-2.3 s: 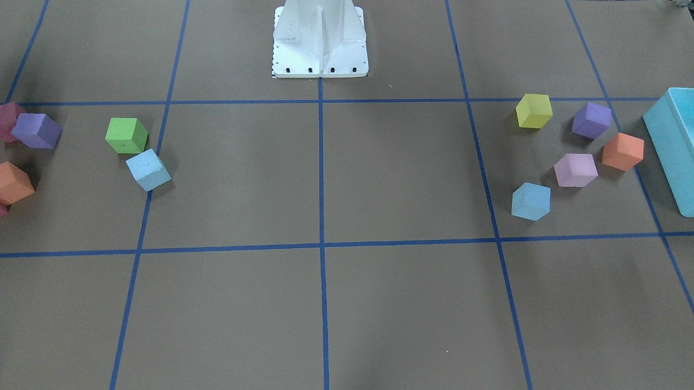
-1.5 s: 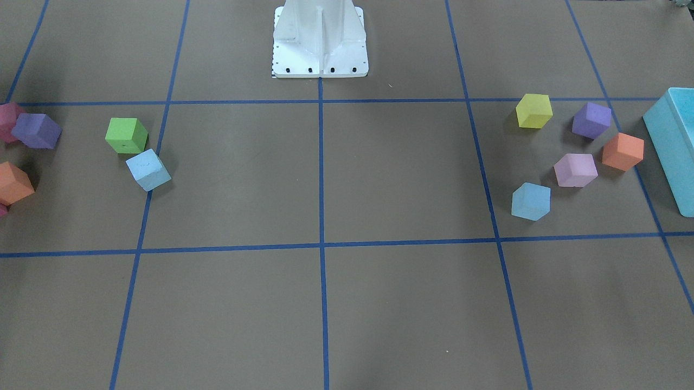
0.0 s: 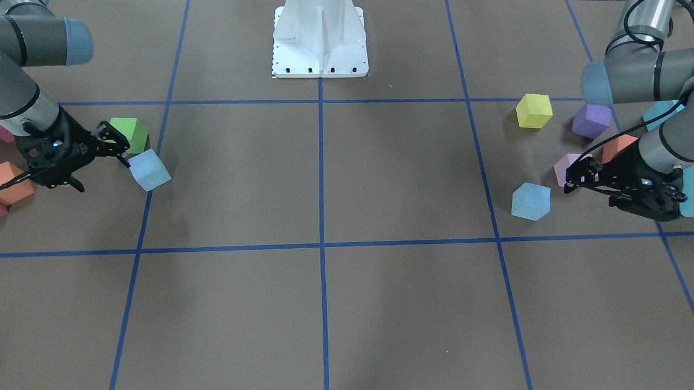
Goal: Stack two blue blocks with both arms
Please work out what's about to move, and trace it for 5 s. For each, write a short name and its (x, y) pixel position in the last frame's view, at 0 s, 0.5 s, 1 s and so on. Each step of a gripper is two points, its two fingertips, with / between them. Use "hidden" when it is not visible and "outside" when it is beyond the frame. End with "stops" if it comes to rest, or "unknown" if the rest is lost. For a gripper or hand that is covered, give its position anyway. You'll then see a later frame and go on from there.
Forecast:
light blue cube: (149, 170) (149, 170) (149, 170) (149, 170) (149, 170) (149, 170) (149, 170) (150, 170) (153, 171) (156, 171) (168, 175)
robot's left gripper: (609, 202)/(567, 190) (582, 202)/(542, 190) (566, 200)/(528, 189) (562, 201)/(524, 191) (559, 207)/(522, 198) (553, 208)/(517, 199) (551, 208)/(515, 199) (548, 209)/(514, 200) (538, 208)/(517, 202) (536, 208)/(516, 203) (530, 208)/(510, 204)
robot's right gripper: (127, 167)/(84, 189) (158, 161)/(119, 181) (164, 157)/(126, 177) (156, 154)/(119, 174) (160, 153)/(123, 172) (163, 153)/(126, 171) (164, 154)/(128, 172) (167, 158)/(133, 176) (169, 162)/(140, 176) (167, 164)/(143, 176) (161, 170)/(136, 181)

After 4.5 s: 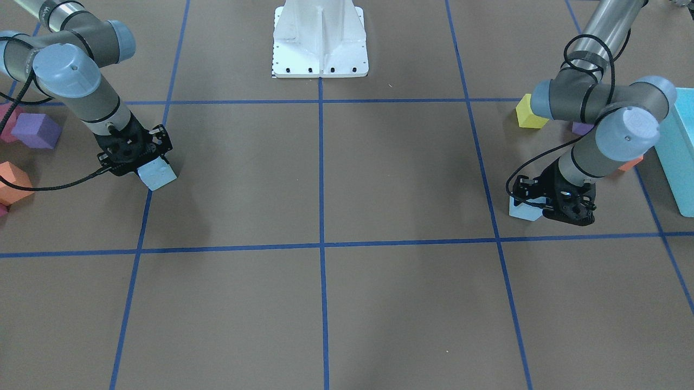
light blue cube: (156, 171) (168, 175) (197, 179) (257, 182) (295, 185) (304, 189) (314, 194) (319, 196) stops
light blue cube: (527, 203) (522, 204) (514, 206) (504, 209) (494, 211) (486, 210) (477, 209) (448, 207) (392, 203) (354, 196) (332, 188)
robot's left gripper: (536, 208)/(516, 203) (530, 208)/(509, 204) (527, 211)/(506, 210) (516, 213)/(495, 216) (505, 211)/(483, 216) (502, 210)/(480, 215) (497, 209)/(476, 215) (463, 205)/(441, 211) (402, 198)/(379, 204) (358, 191)/(335, 196) (339, 184)/(317, 187)
robot's right gripper: (166, 164)/(143, 176) (161, 170)/(136, 181) (209, 168)/(182, 175) (278, 172)/(252, 175) (318, 190)/(292, 192) (332, 195)/(308, 196) (337, 192)/(303, 194) (331, 195)/(290, 198) (259, 206)/(214, 211) (211, 218)/(165, 223) (203, 221)/(157, 226)

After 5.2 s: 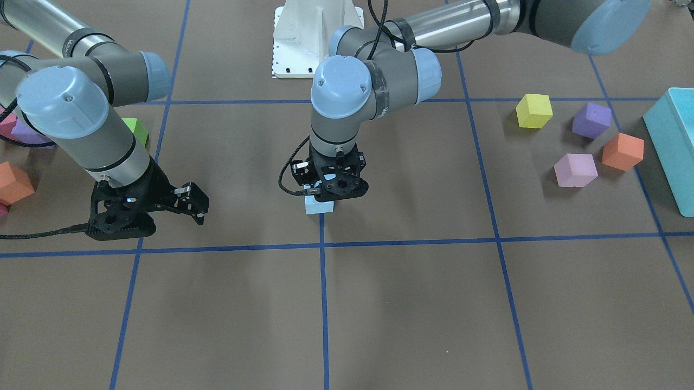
robot's left gripper: (337, 184)/(314, 187) (335, 185)/(313, 188) (333, 186)/(311, 188) (333, 186)/(309, 188) (340, 183)/(300, 186) (382, 185)/(339, 186) (517, 191)/(469, 186) (662, 188)/(613, 179) outside/(665, 149) outside/(664, 132) outside/(662, 130)
robot's right gripper: (201, 222)/(154, 227) (196, 224)/(150, 228) (193, 227)/(147, 230) (191, 228)/(145, 231) (190, 226)/(143, 231) (169, 221)/(120, 225) (56, 205)/(2, 208) outside outside outside outside

